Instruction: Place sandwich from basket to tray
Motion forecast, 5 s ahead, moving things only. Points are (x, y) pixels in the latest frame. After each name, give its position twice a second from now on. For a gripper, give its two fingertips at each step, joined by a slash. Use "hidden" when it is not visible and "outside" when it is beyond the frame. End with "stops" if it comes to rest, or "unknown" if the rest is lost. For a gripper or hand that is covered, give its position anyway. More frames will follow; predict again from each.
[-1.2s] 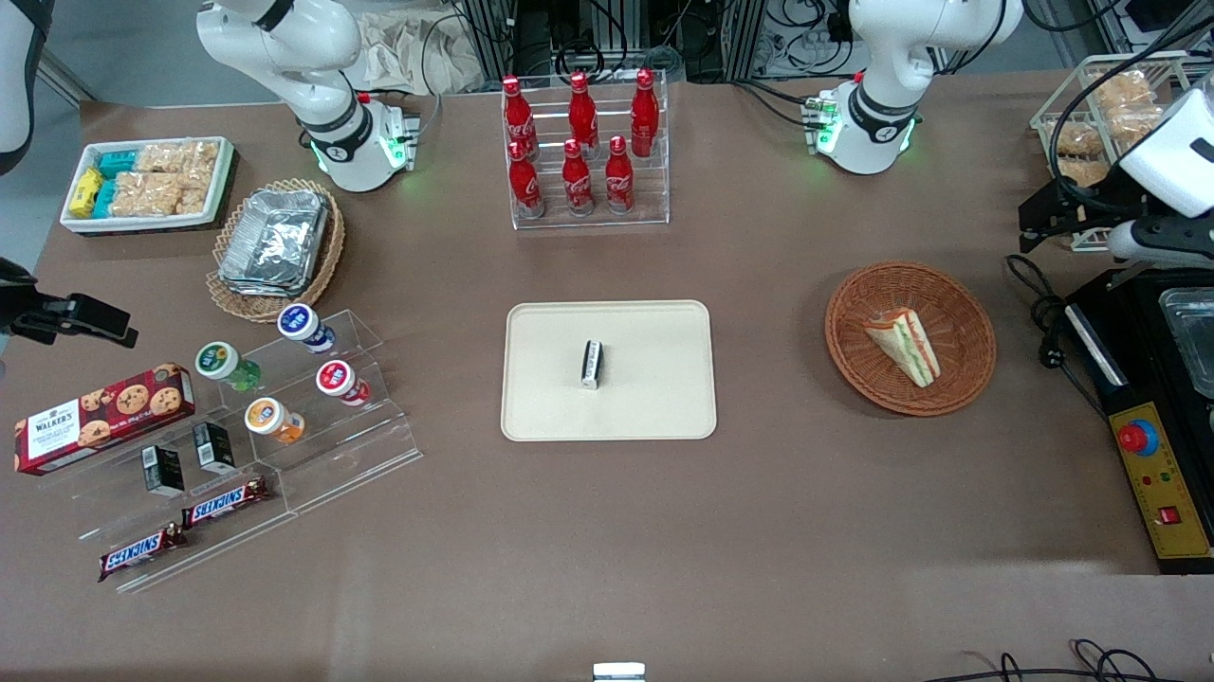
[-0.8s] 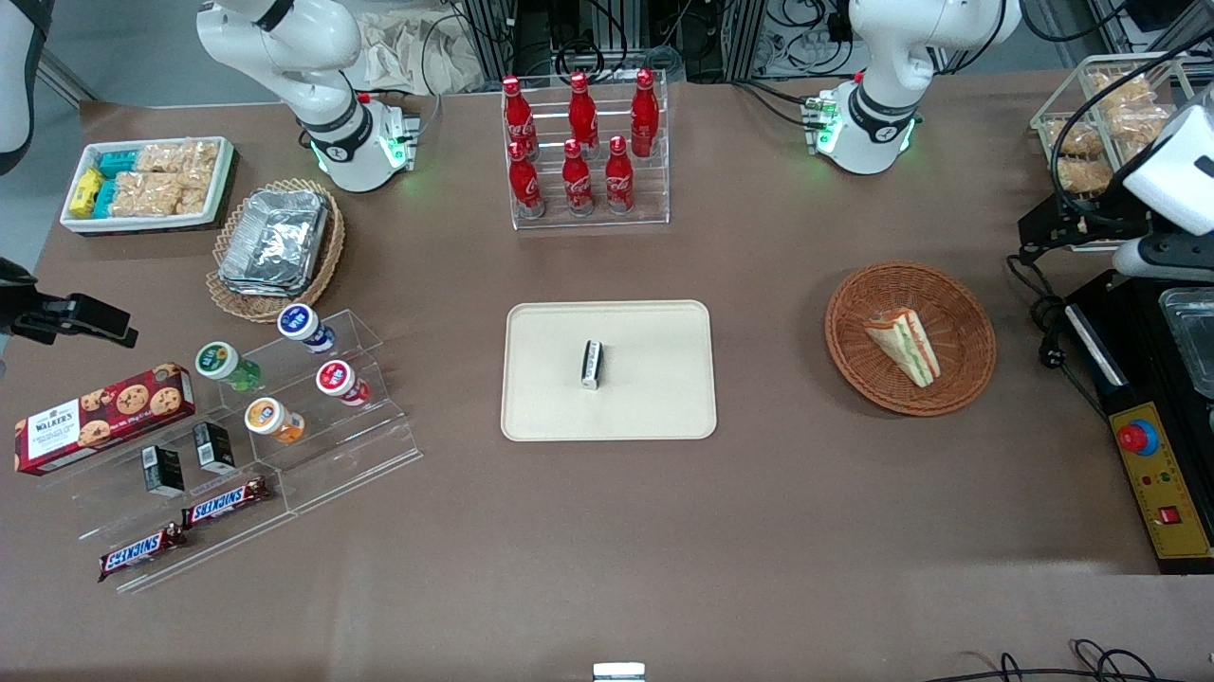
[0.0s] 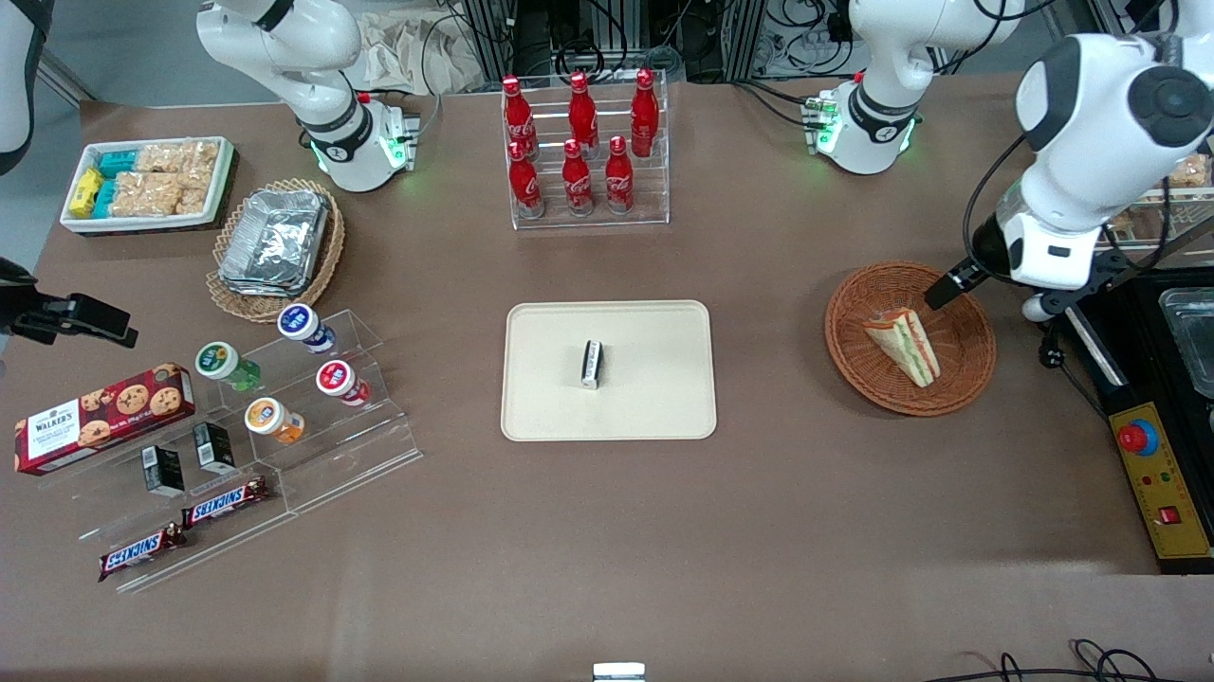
wrapped triangular sandwich: (905, 345) (905, 345) (905, 345) (905, 345) (911, 346) (938, 337) (935, 311) (830, 321) (726, 376) (692, 384) (692, 383)
gripper: (936, 306)/(981, 274) (908, 322)/(946, 293) (891, 331)/(928, 305) (890, 346)/(925, 320) (900, 349)/(914, 338) (926, 337)/(936, 330) (951, 295)/(965, 290) (807, 312)/(822, 310) (717, 354)/(729, 354) (683, 370)/(694, 370) (669, 377)/(708, 373)

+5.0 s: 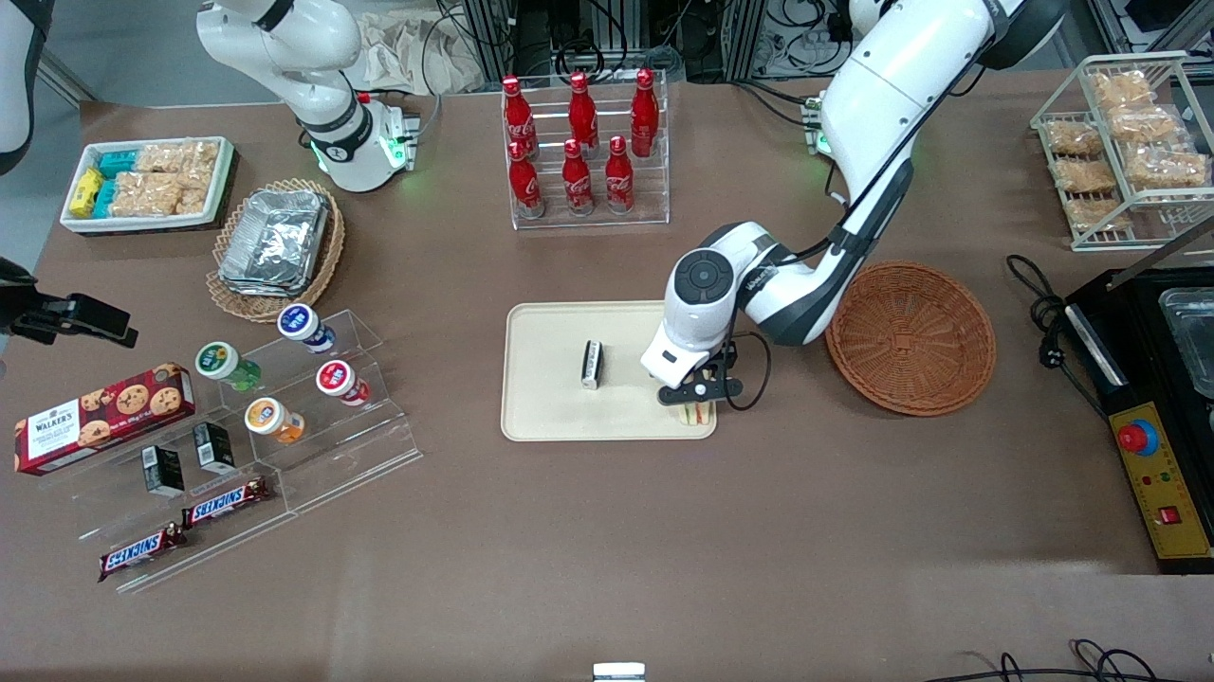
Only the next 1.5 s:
gripper: (668, 378)/(708, 373) (694, 398)/(750, 385) (838, 357)/(906, 341) (999, 252)/(1085, 263)

